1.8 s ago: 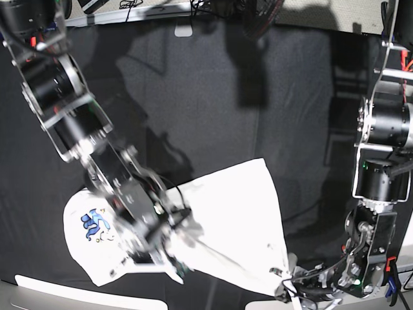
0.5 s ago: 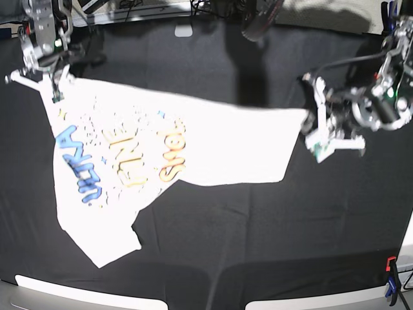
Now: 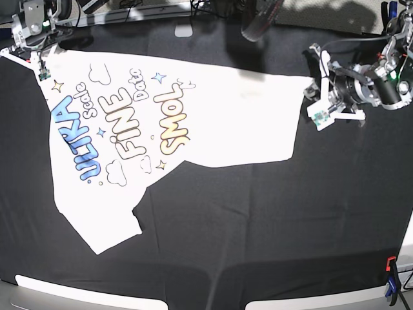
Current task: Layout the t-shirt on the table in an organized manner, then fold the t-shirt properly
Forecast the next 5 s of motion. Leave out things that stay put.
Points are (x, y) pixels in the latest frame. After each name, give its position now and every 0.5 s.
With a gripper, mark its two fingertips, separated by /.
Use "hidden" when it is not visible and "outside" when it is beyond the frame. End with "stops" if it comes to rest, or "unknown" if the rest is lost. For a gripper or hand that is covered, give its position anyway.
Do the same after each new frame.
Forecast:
white printed t-shirt: (149, 129) (148, 121) (148, 121) (150, 128) (159, 159) (176, 193) (184, 226) (174, 254) (169, 266) (172, 268) (173, 268)
robot's left gripper: (316, 93)/(315, 92) (312, 114)/(301, 101) (269, 114)/(256, 103) (253, 103)/(252, 102) (275, 179)/(274, 179) (277, 279)/(276, 279) outside outside outside outside outside
robot's right gripper: (27, 49)/(26, 49) (29, 47)/(28, 48) (29, 48)/(28, 48) (30, 49)/(28, 49) (54, 124)/(53, 124) (29, 239)/(27, 239) (29, 296)/(28, 296) outside outside outside outside

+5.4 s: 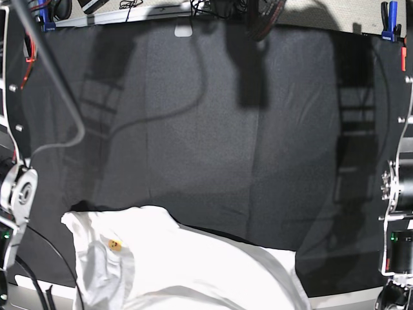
white printed t-shirt: (174, 268) (178, 269) (181, 266) (193, 237) (205, 208) (183, 168) (177, 152) (179, 130) (180, 132) (180, 139) (180, 144)
robot's left gripper: outside outside (315, 307)/(314, 306) (304, 242)/(304, 242) (315, 165)/(314, 164) (325, 117)/(325, 116) (336, 103)/(335, 103) (338, 56)/(338, 55) (341, 55)/(340, 54) (350, 83)/(349, 82) (338, 98)/(337, 97)
robot's right gripper: outside outside outside (55, 273)/(54, 273) (76, 185)/(75, 185) (49, 120)/(48, 120) (47, 74)/(46, 74) (52, 35)/(51, 35) (53, 32)/(52, 32) (44, 70)/(44, 70) (38, 120)/(37, 120)

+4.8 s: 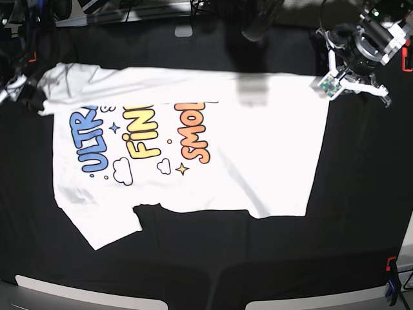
white printed t-shirt: (180, 144) (179, 145) (179, 146) (179, 146) (180, 144) (180, 143) (180, 143) (180, 143) (180, 143) (183, 144) (196, 146)
robot's left gripper: (341, 93)/(340, 93) (326, 126)/(326, 126) (330, 130)/(329, 130) (317, 139)/(317, 138) (318, 99)/(318, 99) (327, 81)/(327, 81) (323, 78)/(323, 78) (326, 81)/(320, 76) (325, 82)/(319, 77) (325, 84)/(319, 79) (326, 97)/(320, 92)
robot's right gripper: (39, 106)/(38, 106) (68, 126)/(67, 126) (83, 140)/(82, 140) (78, 142)/(77, 142) (76, 104)/(75, 104) (72, 87)/(71, 87) (65, 91)/(51, 92) (27, 111)/(17, 107) (67, 91)/(59, 85) (79, 103)/(78, 102) (135, 145)/(134, 145)

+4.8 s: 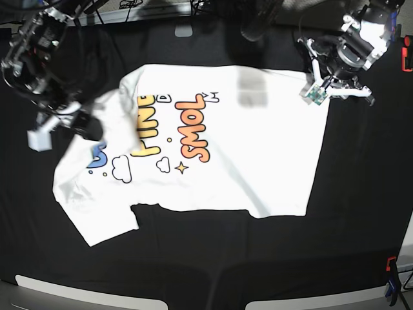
white printed t-shirt: (189, 146) (205, 146) (215, 146) stops
robot's left gripper: (326, 97)/(320, 92) (326, 97)/(320, 92) (326, 97)/(320, 92) (326, 97)/(320, 92) (326, 97)/(320, 92) (338, 92)/(321, 78) (375, 114)/(356, 105) (379, 117)/(360, 109) (377, 121)/(358, 113) stops
robot's right gripper: (91, 138)/(90, 138) (181, 126)/(179, 128) (183, 137)/(170, 144) (156, 147)/(141, 152) (168, 141)/(152, 146) (153, 144)/(137, 147) (150, 145)/(134, 147) (161, 130)/(145, 133) (160, 127)/(160, 127) (162, 136)/(144, 140) (171, 127)/(155, 129)

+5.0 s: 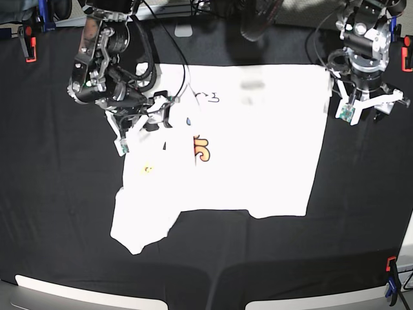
white printed t-shirt: (216, 145) (216, 145) (205, 142) (195, 140) (177, 138) (177, 138) (177, 139) (177, 139) (177, 139) (177, 139) (184, 144)
robot's left gripper: (377, 121)/(358, 113) (378, 121)/(358, 113) (378, 121)/(358, 113) (374, 118)/(355, 110) (374, 118)/(355, 110) (374, 135)/(354, 127) (326, 212)/(306, 203) (304, 218)/(288, 216) (309, 199)/(294, 199) (293, 198)/(291, 197) (313, 201)/(312, 201)
robot's right gripper: (171, 127)/(155, 129) (163, 125)/(161, 125) (85, 133)/(84, 133) (27, 133)/(26, 133) outside (4, 115)/outside outside outside stops

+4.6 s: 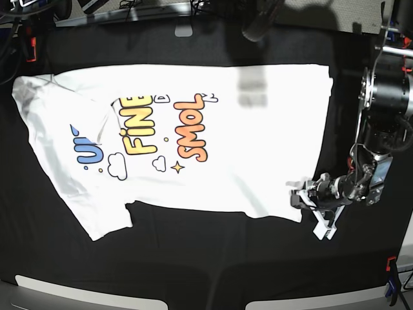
white printed t-shirt: (177, 139) (186, 146) (196, 153) (205, 160) stops
robot's left gripper: (293, 200)/(293, 200) (314, 203)/(314, 203) (341, 207)/(341, 207) (343, 210)/(329, 208) (334, 238)/(319, 235) (307, 207)/(293, 200) (306, 206)/(291, 199) (306, 206)/(292, 199) (305, 188)/(290, 175) (335, 97)/(322, 84) (343, 94)/(330, 81)
robot's right gripper: outside outside outside (32, 157)/(22, 154) (127, 140)/(112, 148) (132, 135)/(120, 148) (141, 129)/(129, 141) (121, 137)/(118, 140) (113, 149)/(112, 149) (117, 145)/(115, 146) (117, 146)/(115, 147)

